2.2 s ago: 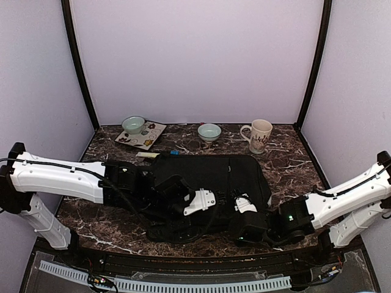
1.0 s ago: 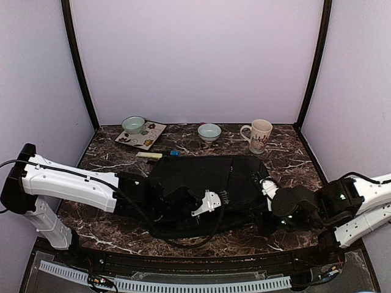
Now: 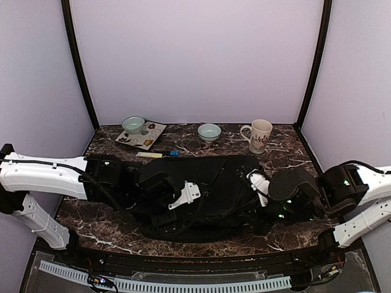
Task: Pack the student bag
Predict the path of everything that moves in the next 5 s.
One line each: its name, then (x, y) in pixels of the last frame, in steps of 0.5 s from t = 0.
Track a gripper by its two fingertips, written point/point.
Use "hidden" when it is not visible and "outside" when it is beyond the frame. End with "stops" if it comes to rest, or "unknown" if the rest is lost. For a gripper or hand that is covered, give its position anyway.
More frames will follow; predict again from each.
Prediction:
black backpack: (199, 197) (194, 196) (190, 196) (186, 195) (186, 195) (186, 195) (186, 197) (185, 198) (182, 197) (177, 197) (179, 195)
robot's left gripper: (177, 191)/(186, 223) (181, 176)/(194, 209) (191, 195)/(191, 196) (201, 195)/(201, 197) (197, 192)/(208, 218) (176, 207)/(180, 214) (184, 211)/(185, 212) (172, 219)/(172, 221) (153, 190)/(165, 219) (176, 195)/(186, 215) (188, 199)/(189, 201)
robot's right gripper: (236, 213)/(236, 213) (205, 205)/(205, 205) (206, 205)/(206, 205) (229, 199)/(229, 199) (228, 199)/(228, 199) (229, 193)/(229, 192) (251, 182)/(251, 181) (250, 179)/(250, 179) (227, 184)/(227, 184) (208, 192)/(208, 192) (226, 172)/(226, 172)

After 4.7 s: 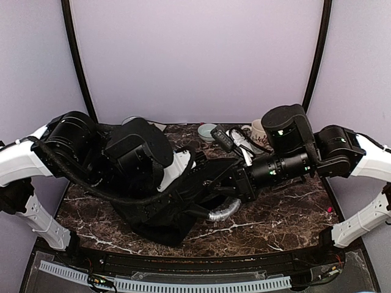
black backpack: (174, 197) (183, 195) (191, 194) (196, 193) (193, 195) (184, 192) (186, 192) (186, 192) (184, 193) (182, 195) (177, 197)
robot's left gripper: (180, 202)/(180, 203) (196, 198)/(197, 200) (201, 199)/(202, 200) (189, 197)/(191, 200) (187, 162)/(206, 194) (201, 156)/(224, 193) (201, 153)/(221, 184) (208, 162)/(219, 179) (209, 168)/(210, 170) (204, 174)/(205, 176) (194, 177)/(195, 178)
robot's right gripper: (210, 188)/(210, 187) (244, 166)/(244, 166) (255, 166)/(255, 166) (266, 158)/(266, 158) (231, 164)/(231, 163) (225, 166)/(225, 166) (230, 165)/(230, 165) (230, 164)/(230, 164) (238, 159)/(238, 159) (243, 171)/(243, 171) (249, 170)/(256, 169)

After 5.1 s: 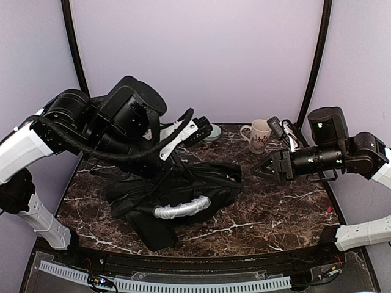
black backpack: (174, 198) (186, 207) (203, 222) (214, 235) (215, 236) (215, 236) (215, 236) (215, 236) (215, 236) (214, 233) (213, 229)
robot's left gripper: (192, 179)/(192, 181) (209, 191)/(211, 192) (221, 179)/(246, 201) (200, 158)/(227, 178) (156, 169)/(181, 178) (162, 183)/(181, 190) (222, 203)/(234, 229) (228, 225)/(236, 256) (230, 224)/(237, 254) (228, 233)/(231, 241) (227, 227)/(227, 228)
robot's right gripper: (252, 171)/(261, 169) (268, 156)/(280, 155) (288, 147)/(299, 152) (278, 156)/(291, 160) (267, 196)/(282, 201) (265, 230)/(281, 233) (263, 236)/(277, 238) (261, 239)/(276, 240) (261, 239)/(276, 240) (261, 235)/(276, 236) (259, 223)/(274, 225)

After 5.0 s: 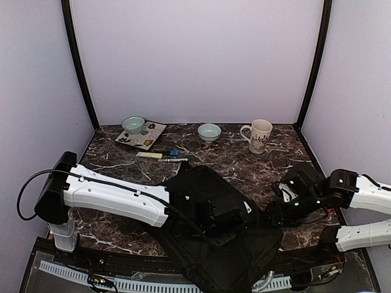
black backpack: (213, 229) (215, 223) (220, 220) (222, 218) (222, 218) (222, 218) (224, 218) (225, 219) (225, 220) stops
robot's left gripper: (227, 227)/(227, 228) (231, 219)/(232, 219) (238, 211)/(239, 211) (243, 208)/(244, 208) (245, 208)/(246, 209) (245, 208)/(246, 208) (247, 206)/(248, 206) (249, 209)/(249, 210) (248, 211)/(248, 211) (248, 214)/(248, 214) (248, 215)/(248, 215)
robot's right gripper: (259, 223)/(274, 225) (267, 203)/(282, 208) (273, 193)/(285, 203) (261, 198)/(266, 206) (262, 203)/(264, 209) (257, 204)/(259, 209) (259, 203)/(265, 207) (262, 207)/(265, 208) (263, 209)/(263, 209) (259, 217)/(259, 217) (254, 223)/(254, 223)

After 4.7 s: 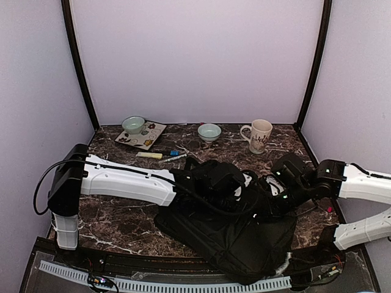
black backpack: (227, 221) (227, 223) (228, 225) (228, 227) (228, 224) (229, 221) (229, 219) (230, 217) (230, 216) stops
robot's left gripper: (248, 214)/(248, 214) (248, 215)/(249, 215) (247, 218)/(248, 219) (245, 217)/(246, 217) (247, 208)/(247, 208) (245, 206)/(245, 206) (247, 202)/(247, 202) (248, 201)/(248, 201) (249, 200)/(249, 200) (248, 195)/(249, 195) (249, 194)/(249, 195)
robot's right gripper: (256, 219)/(256, 219) (253, 224)/(253, 224) (248, 233)/(248, 233) (243, 231)/(243, 231) (231, 230)/(242, 234) (265, 189)/(268, 194) (248, 199)/(258, 202) (244, 204)/(255, 205) (253, 204)/(261, 205) (257, 208)/(263, 208) (263, 203)/(269, 203)

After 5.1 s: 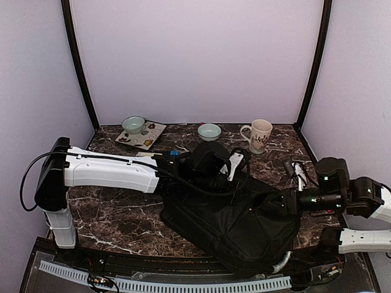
black backpack: (230, 214) (230, 214) (230, 213) (230, 213) (230, 213) (232, 214) (233, 216) (236, 212) (236, 207) (233, 206) (229, 206)
robot's left gripper: (249, 195)/(249, 195) (249, 195)/(249, 195) (249, 195)/(249, 195) (249, 193)/(249, 193) (249, 193)/(249, 193) (250, 194)/(250, 194) (249, 195)/(250, 195) (249, 188)/(249, 188) (245, 181)/(245, 181) (249, 179)/(249, 179) (245, 180)/(245, 179)
robot's right gripper: (265, 202)/(270, 200) (255, 207)/(259, 204) (251, 213)/(254, 210) (248, 212)/(250, 211) (249, 211)/(249, 211) (246, 211)/(246, 211) (244, 218)/(244, 218) (238, 209)/(238, 209) (234, 195)/(238, 191) (262, 197)/(269, 197) (262, 184)/(266, 186)

